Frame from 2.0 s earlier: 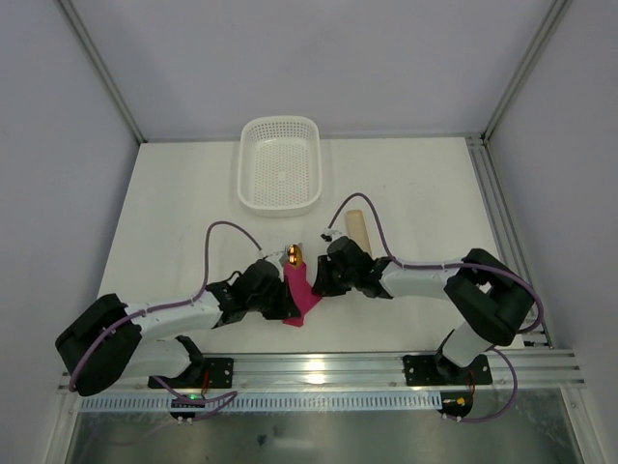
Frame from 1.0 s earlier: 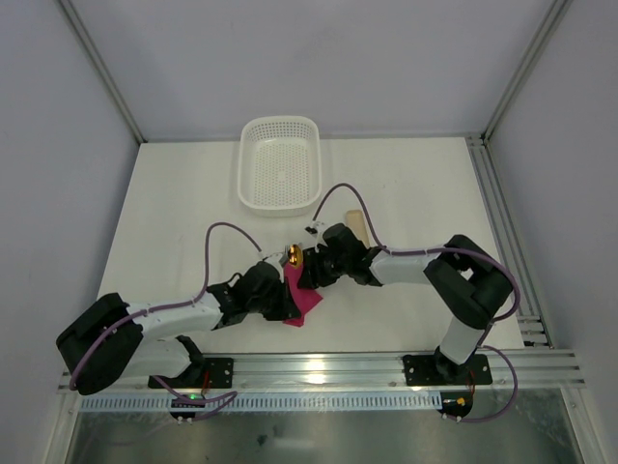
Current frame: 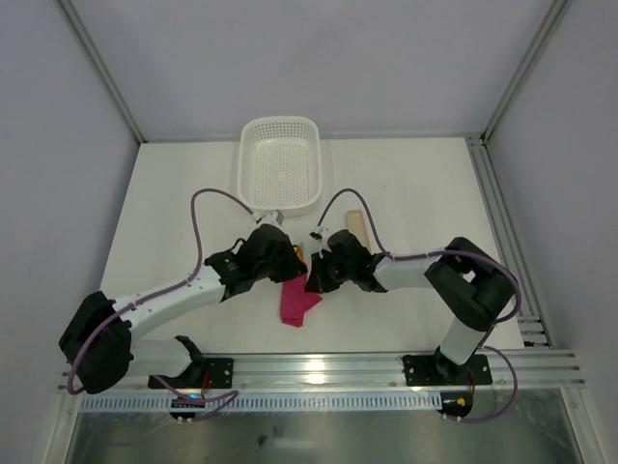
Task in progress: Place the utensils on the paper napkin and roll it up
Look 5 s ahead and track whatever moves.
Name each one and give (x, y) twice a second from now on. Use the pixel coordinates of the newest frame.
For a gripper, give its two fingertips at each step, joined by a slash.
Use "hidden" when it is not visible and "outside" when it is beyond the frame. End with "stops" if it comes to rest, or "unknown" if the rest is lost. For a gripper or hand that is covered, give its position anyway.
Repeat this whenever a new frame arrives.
robot's left gripper: (303, 269)/(305, 269) (304, 264)/(305, 264) (307, 267)/(307, 267) (314, 266)/(315, 266) (313, 268)/(314, 268) (308, 267)/(311, 267) (298, 277)/(300, 276) (302, 304)/(304, 304) (305, 312)/(307, 312) stops
robot's right gripper: (307, 289)/(307, 289) (307, 289)/(307, 289) (307, 288)/(307, 288) (307, 288)/(307, 288) (310, 288)/(310, 288) (310, 288)/(310, 288) (310, 288)/(310, 288) (310, 288)/(310, 288) (321, 289)/(323, 288) (313, 291)/(313, 291) (309, 297)/(309, 297)

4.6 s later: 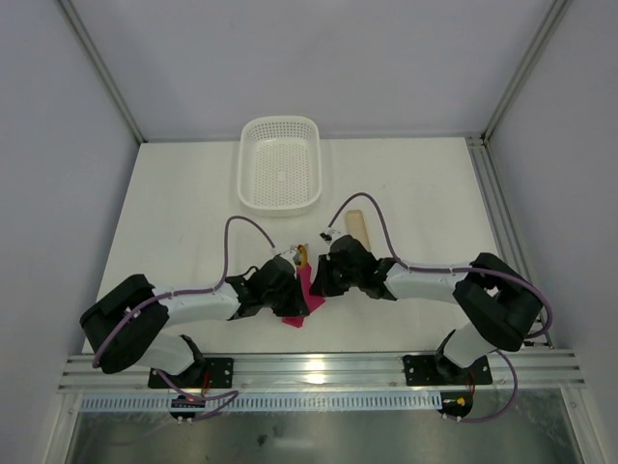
robot's left gripper: (307, 312)/(309, 312) (307, 310)/(309, 310) (289, 309)/(290, 309) (284, 313)/(285, 313) (283, 316)/(284, 316) (284, 321)/(285, 321) (294, 308)/(296, 308) (291, 323)/(293, 323) (304, 301)/(307, 301) (301, 316)/(302, 316) (304, 305)/(307, 305)

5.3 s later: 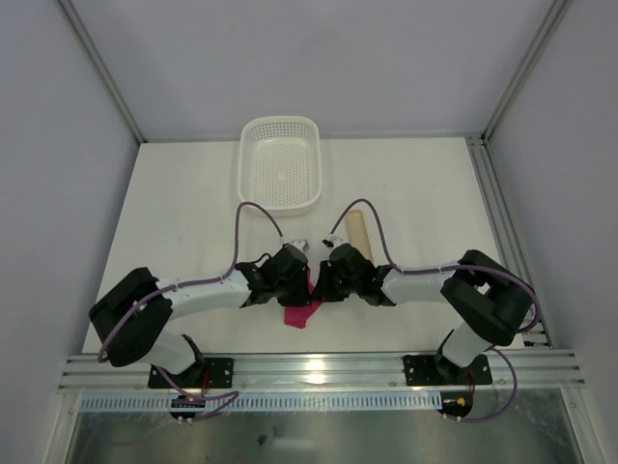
pink napkin cutlery roll: (299, 289) (300, 290) (299, 291) (299, 292) (300, 292) (301, 293) (304, 293) (309, 291) (317, 288) (324, 284) (329, 281)
robot's left gripper: (309, 302)/(311, 302) (305, 307)/(306, 308) (303, 309)/(304, 309) (303, 311)/(304, 310) (303, 311)/(304, 311) (303, 311)/(305, 311) (291, 279)/(304, 277) (290, 288)/(303, 285) (295, 279)/(307, 276) (307, 287)/(317, 284) (317, 282)/(323, 281)
robot's right gripper: (313, 296)/(313, 296) (317, 295)/(320, 294) (307, 283)/(319, 282) (301, 283)/(314, 282) (301, 286)/(308, 285) (303, 286)/(303, 286) (309, 285)/(309, 285) (313, 282)/(313, 282) (319, 278)/(319, 278) (323, 272)/(323, 272) (329, 273)/(329, 273)

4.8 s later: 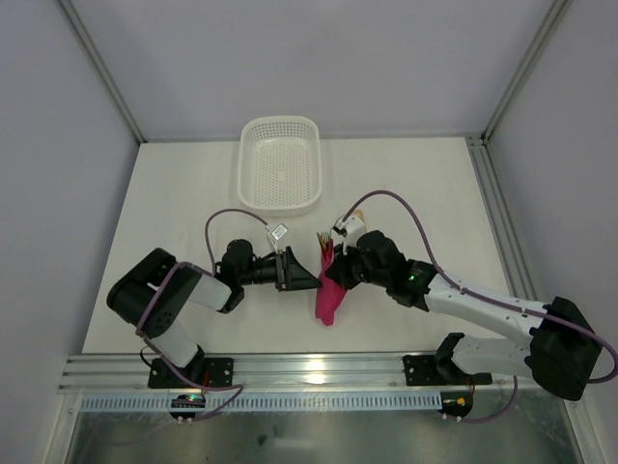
pink napkin cutlery roll: (329, 282) (329, 278) (329, 275) (327, 277) (326, 277) (326, 276) (326, 276) (324, 261) (318, 259) (313, 256) (311, 258)
robot's left gripper: (316, 284)/(322, 283) (319, 273)/(324, 276) (321, 274)/(324, 279) (328, 277)/(326, 283) (330, 282)/(328, 282) (329, 283)/(328, 283) (329, 282)/(328, 282) (326, 265)/(327, 266) (320, 266)/(321, 266) (318, 263)/(319, 263) (316, 262)/(318, 262)
robot's right gripper: (327, 273)/(327, 273) (328, 269)/(328, 269) (327, 265)/(327, 265) (324, 268)/(324, 268) (324, 270)/(324, 270) (324, 270)/(324, 270) (328, 264)/(330, 261) (335, 251)/(343, 247) (324, 265)/(333, 261) (318, 269)/(328, 263) (317, 273)/(328, 267)

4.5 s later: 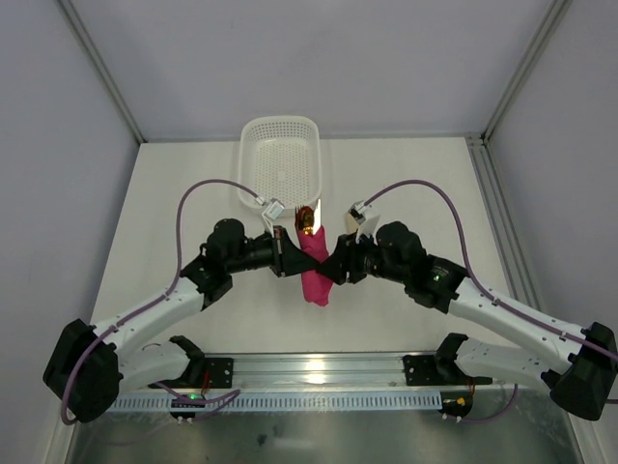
robot's right gripper: (318, 269)/(328, 263) (317, 273)/(328, 267) (314, 277)/(323, 270) (313, 276)/(318, 270) (314, 278)/(317, 274) (312, 282)/(316, 275) (313, 281)/(315, 278) stops

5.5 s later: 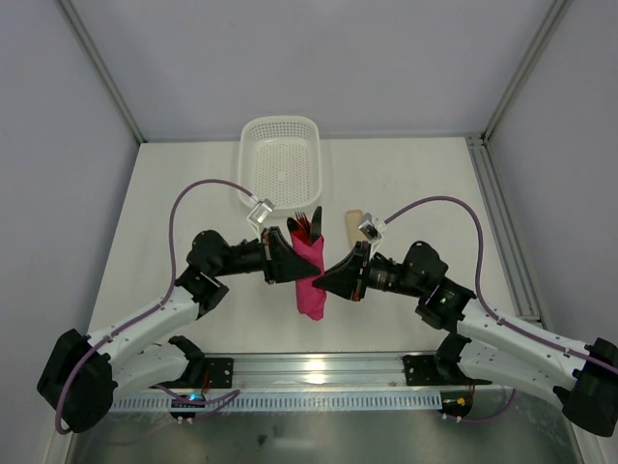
pink napkin cutlery roll: (309, 265) (298, 212) (288, 160) (286, 153) (287, 168) (284, 177) (282, 179) (278, 180) (274, 181) stops
white perforated basket: (280, 165) (280, 165) (280, 165) (280, 165) (279, 165) (278, 166) (275, 167) (272, 167) (269, 167) stops
robot's left gripper: (320, 269)/(320, 270) (324, 258)/(324, 258) (305, 170)/(305, 170) (294, 152)/(294, 152) (293, 175)/(294, 174) (291, 184)/(292, 184) (287, 190)/(290, 186) (280, 193)/(288, 184) (269, 195)/(280, 184) (262, 188)/(273, 177) (270, 180)/(277, 174)
robot's right gripper: (313, 281)/(314, 279) (320, 275)/(325, 267) (352, 268)/(359, 258) (362, 272)/(371, 263) (357, 270)/(367, 262) (360, 269)/(369, 261) (365, 267)/(375, 259) (370, 266)/(379, 257) (370, 266)/(380, 258) (368, 267)/(378, 258) (363, 267)/(373, 258)

